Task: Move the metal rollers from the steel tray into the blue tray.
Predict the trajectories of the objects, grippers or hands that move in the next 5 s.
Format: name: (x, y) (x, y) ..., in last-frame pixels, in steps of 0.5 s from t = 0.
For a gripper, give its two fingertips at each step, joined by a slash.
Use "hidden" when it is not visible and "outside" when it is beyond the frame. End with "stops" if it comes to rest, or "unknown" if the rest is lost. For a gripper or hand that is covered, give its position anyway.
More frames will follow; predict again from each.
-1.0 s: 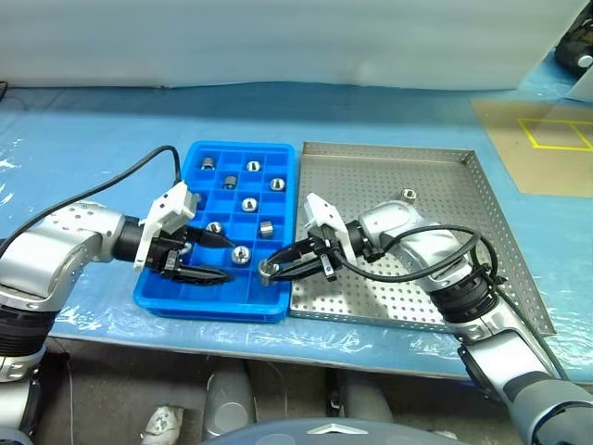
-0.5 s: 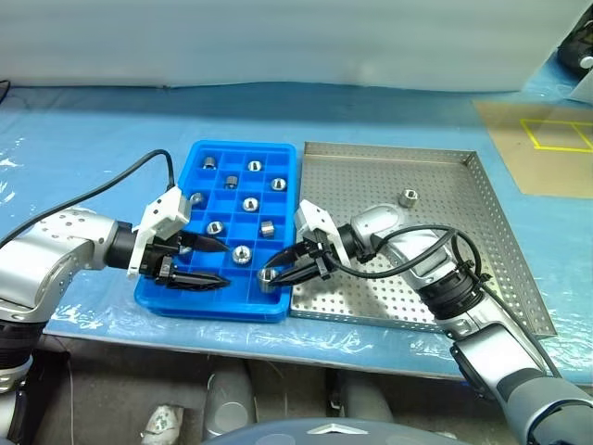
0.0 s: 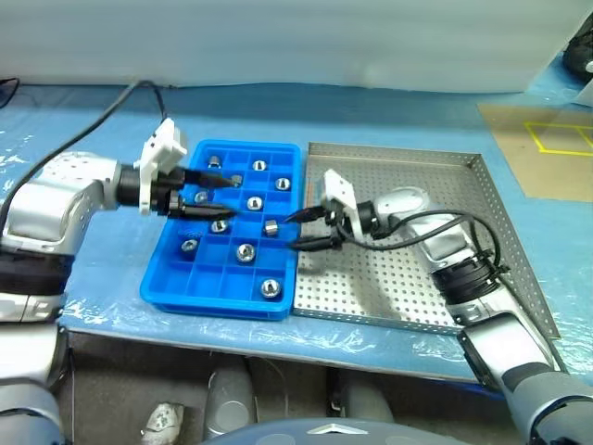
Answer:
metal roller: (271, 288) (262, 292) (256, 294) (262, 292) (260, 293) (262, 293) (260, 294) (261, 296) (269, 294) (278, 288) (280, 289)
metal roller: hidden hidden hidden (399, 188) (398, 189) (402, 190) (400, 191) (337, 186) (264, 195) (228, 226) (223, 242)
left gripper: (236, 184)/(237, 213) (302, 164)/(305, 190) (309, 174)/(311, 201) (296, 182)/(298, 209) (297, 184)/(300, 210) (296, 184)/(299, 211) (296, 185)/(299, 211) (249, 156)/(255, 181) (198, 187)/(210, 212) (174, 218)/(189, 245) (161, 224)/(175, 251)
right gripper: (284, 221)/(287, 246) (365, 166)/(347, 184) (364, 176)/(352, 182) (381, 167)/(371, 170) (389, 178)/(379, 182) (394, 184)/(382, 189) (392, 186)/(380, 190) (327, 180)/(316, 191) (247, 187)/(244, 208) (205, 222)/(206, 244) (199, 236)/(201, 259)

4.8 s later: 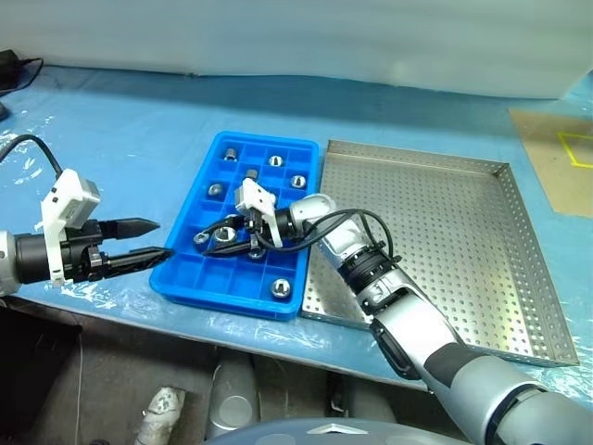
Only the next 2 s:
metal roller: (281, 288) (279, 289) (278, 290) (278, 287) (266, 289)
metal roller: (224, 235) (221, 252) (217, 269) (218, 273) (203, 280)
left gripper: (160, 225)/(174, 252) (162, 223)/(176, 250) (164, 220)/(178, 247) (191, 190)/(201, 214) (243, 174)/(249, 195)
right gripper: (200, 233)/(202, 253) (197, 242)/(199, 269) (194, 250)/(195, 285) (236, 206)/(234, 237) (327, 169)/(312, 194)

